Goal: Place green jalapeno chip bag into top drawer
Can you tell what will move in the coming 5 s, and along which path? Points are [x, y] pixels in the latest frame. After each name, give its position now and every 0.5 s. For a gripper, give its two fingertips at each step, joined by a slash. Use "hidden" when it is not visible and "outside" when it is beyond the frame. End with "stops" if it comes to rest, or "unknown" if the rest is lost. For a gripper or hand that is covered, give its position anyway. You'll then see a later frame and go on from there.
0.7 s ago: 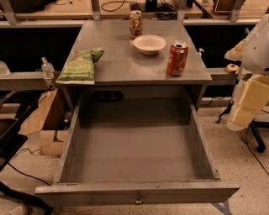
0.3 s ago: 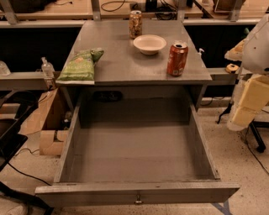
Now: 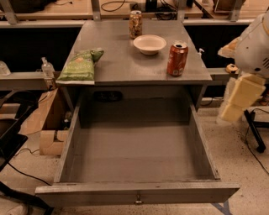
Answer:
robot gripper with yellow fingers: [222, 122]/[219, 52] [180, 95]/[181, 28] [159, 81]/[161, 16] [144, 75]/[144, 14] [120, 74]/[117, 19] [104, 73]/[98, 23] [95, 73]/[89, 25] [93, 76]/[85, 31] [91, 79]/[80, 38] [86, 81]/[76, 47] [81, 77]/[74, 58]

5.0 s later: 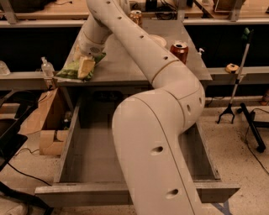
green jalapeno chip bag: [80, 66] [79, 65] [79, 64] [78, 64] [78, 60] [76, 57] [71, 59] [69, 85] [94, 114] [113, 130] [113, 133]
robot gripper with yellow fingers: [81, 77]/[74, 58] [79, 73]/[74, 60] [77, 70]/[74, 61] [76, 68]/[73, 60] [74, 61]/[72, 53] [72, 56]/[69, 48] [67, 57]/[65, 48] [68, 83]/[67, 73] [95, 113]/[93, 105] [114, 129]/[113, 122] [112, 131]/[111, 123]

